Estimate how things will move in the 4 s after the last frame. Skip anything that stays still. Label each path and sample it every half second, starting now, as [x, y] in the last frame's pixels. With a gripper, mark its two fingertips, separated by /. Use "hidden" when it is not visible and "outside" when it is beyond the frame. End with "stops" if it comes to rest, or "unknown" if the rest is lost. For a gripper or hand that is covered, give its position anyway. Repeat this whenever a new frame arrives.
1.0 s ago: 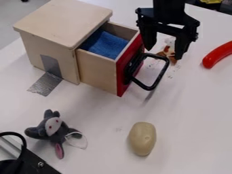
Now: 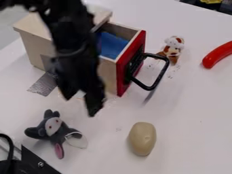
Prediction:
gray plush mouse toy: [54, 132] [53, 132] [49, 132] [50, 127] [50, 101] [57, 34] [65, 13] [63, 9] [67, 1]
black robot gripper: [67, 100]/[91, 116] [35, 121]/[58, 137] [31, 131]/[53, 147] [36, 130]/[53, 142] [36, 104]/[54, 114] [41, 38]/[63, 45] [49, 16]/[70, 22] [50, 10]/[70, 15] [49, 0]/[69, 3]

